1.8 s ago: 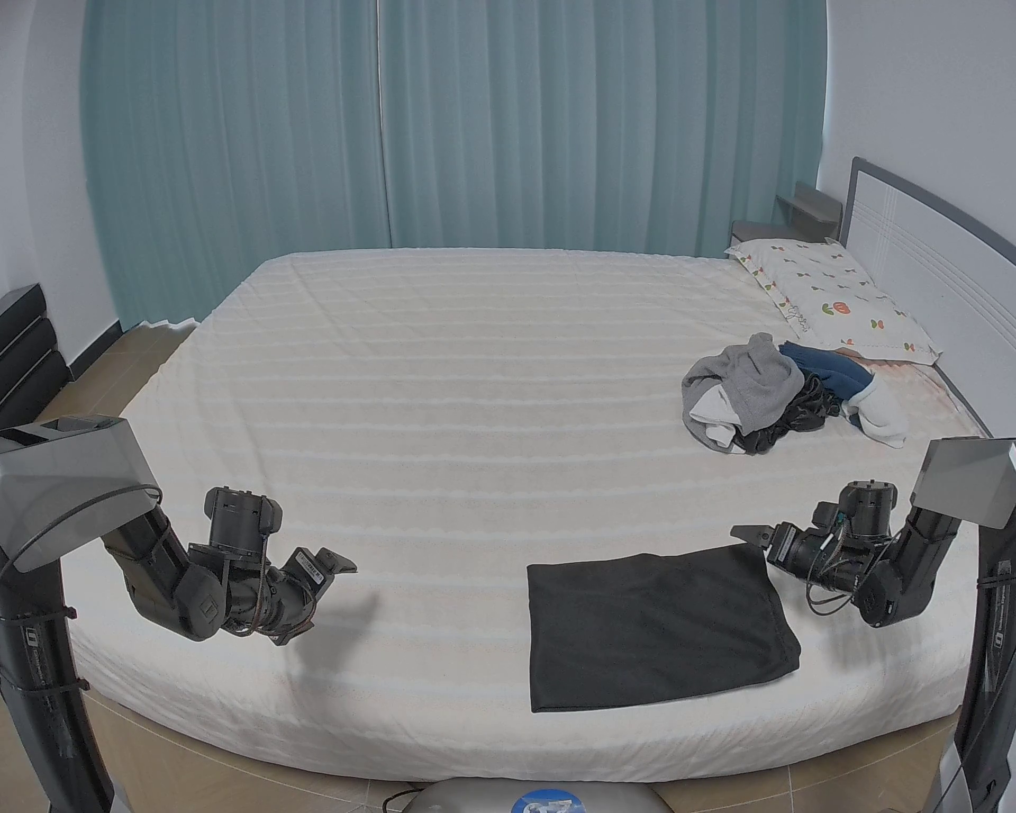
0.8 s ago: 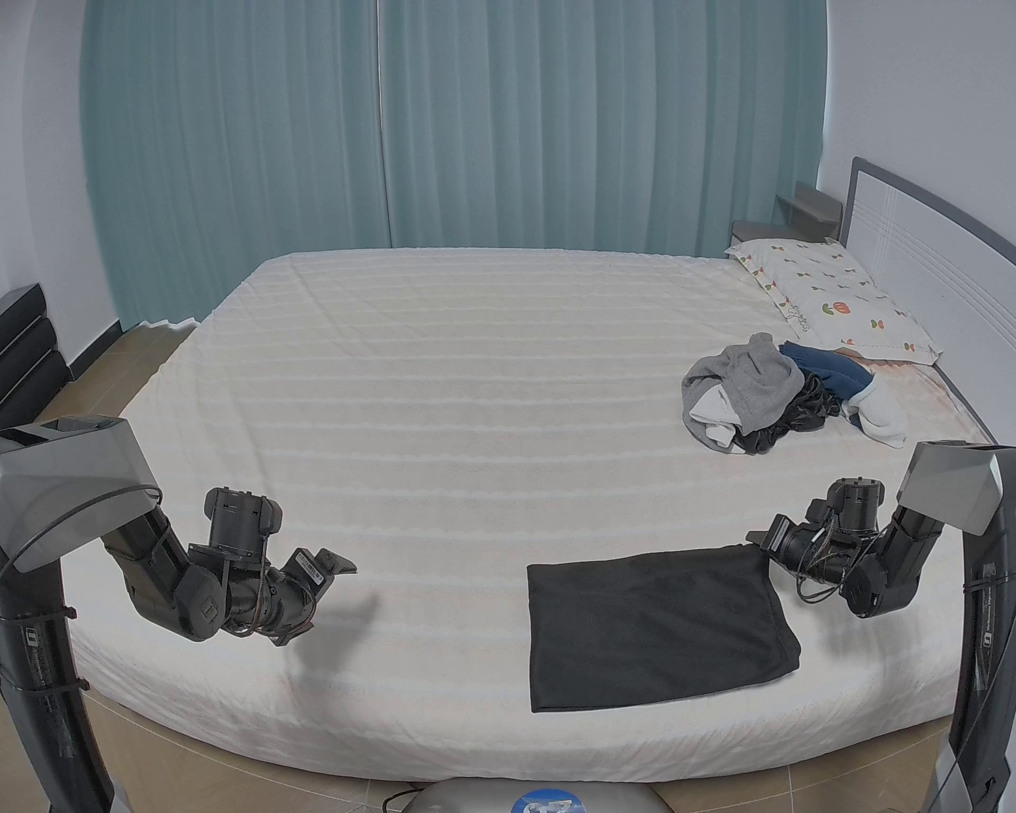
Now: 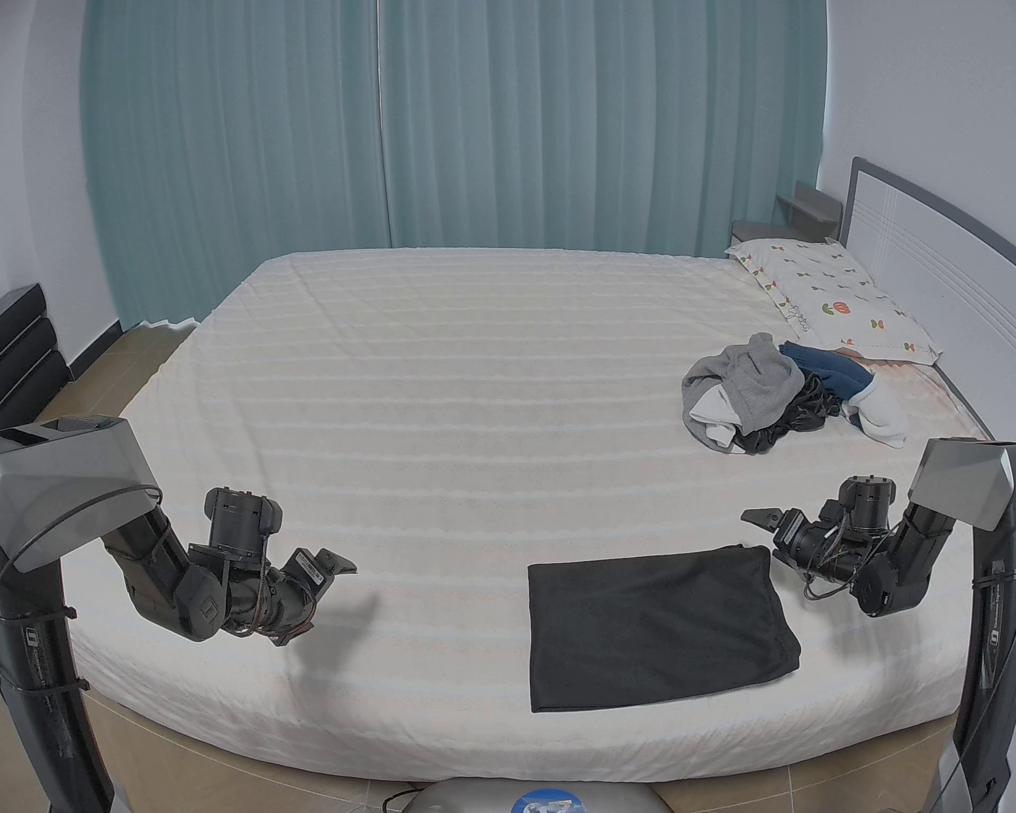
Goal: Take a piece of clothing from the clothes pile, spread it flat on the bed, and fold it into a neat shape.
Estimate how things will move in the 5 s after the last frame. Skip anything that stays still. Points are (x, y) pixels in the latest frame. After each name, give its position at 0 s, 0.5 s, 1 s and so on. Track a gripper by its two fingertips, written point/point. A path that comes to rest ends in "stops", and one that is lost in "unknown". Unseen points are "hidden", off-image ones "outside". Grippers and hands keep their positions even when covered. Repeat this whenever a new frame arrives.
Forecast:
black folded garment: (657, 629) (657, 629) (654, 602) (617, 606) (579, 611) (549, 615) stops
robot's left gripper: (313, 622)/(354, 568) (314, 622)/(355, 568) (316, 609)/(352, 550) (348, 600)/(388, 542) (387, 595)/(441, 550) (396, 610)/(455, 576) (412, 610)/(471, 576) (411, 614)/(469, 581) (433, 602)/(438, 599) (428, 597)/(433, 595) (424, 595)/(428, 593)
robot's right gripper: (749, 509)/(778, 545) (791, 511)/(804, 568) (802, 514)/(809, 571) (798, 531)/(805, 587) (796, 533)/(804, 590) stops

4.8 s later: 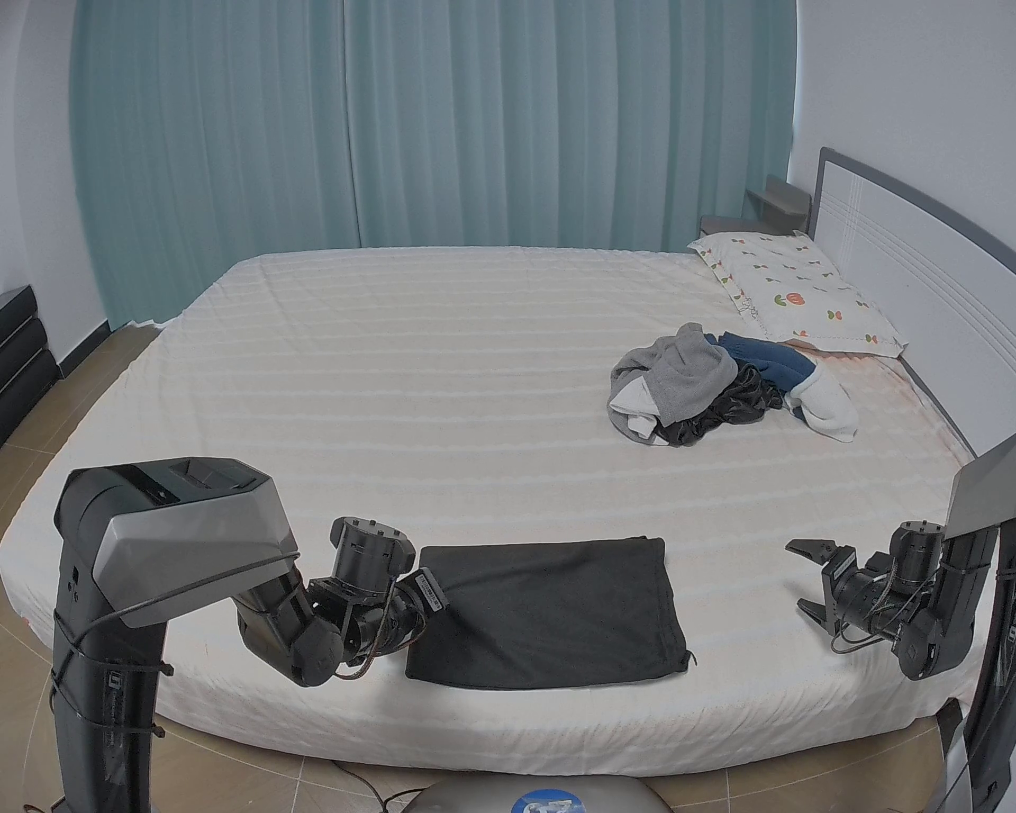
black folded garment: (544, 615) (538, 613) (532, 611) (525, 608) stops
robot's left gripper: (427, 597)/(431, 594) (417, 592)/(422, 590) (404, 586)/(408, 583) (396, 583)/(400, 580) (391, 581)/(395, 578) (390, 585)/(394, 582) (378, 597)/(411, 573) (342, 576)/(393, 532) (291, 535)/(345, 487) (204, 491)/(265, 444) (81, 485)/(141, 457)
robot's right gripper: (793, 540)/(803, 595) (793, 540)/(803, 595) (793, 541)/(803, 596) (793, 541)/(803, 596) (793, 541)/(803, 596) (793, 541)/(803, 596) (793, 541)/(803, 596) (793, 539)/(803, 594) (821, 538)/(846, 582) (896, 502)/(924, 539) (935, 599)/(971, 592)

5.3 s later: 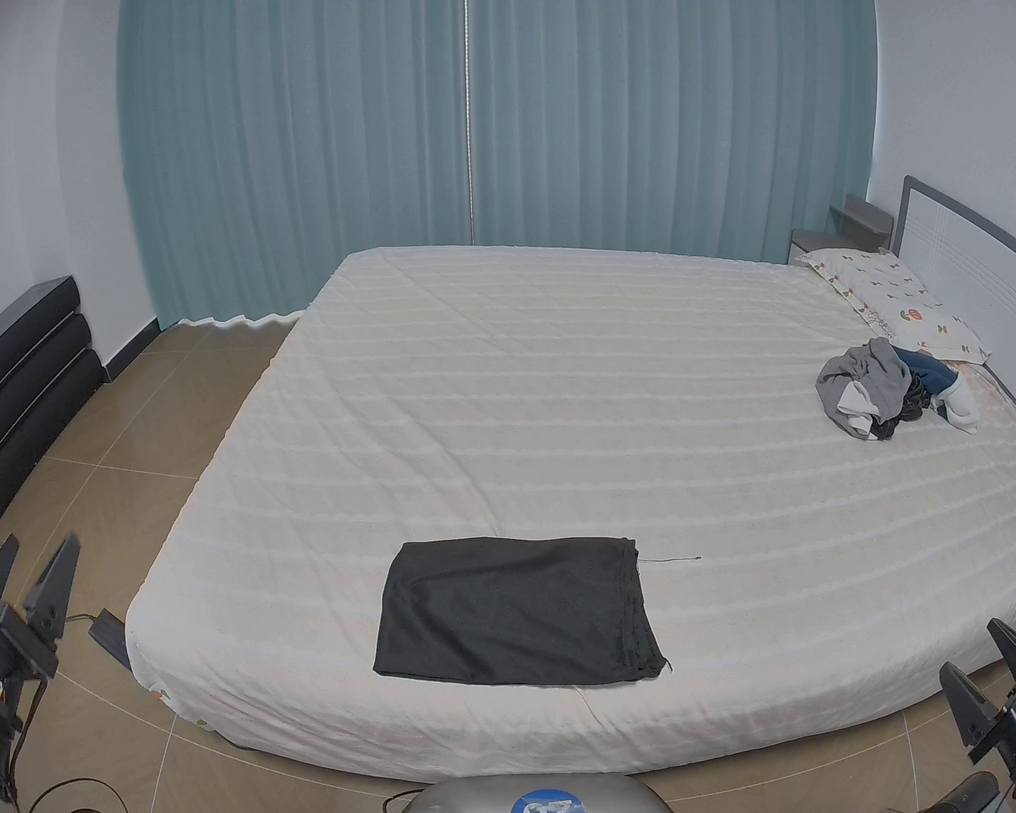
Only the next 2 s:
robot's left gripper: (14, 536)/(71, 533) outside/(7, 604) outside/(0, 624) outside/(51, 659) (31, 665)/(101, 699)
robot's right gripper: (952, 655)/(994, 617) (989, 647)/outside outside (969, 661)/outside (937, 695)/(992, 654)

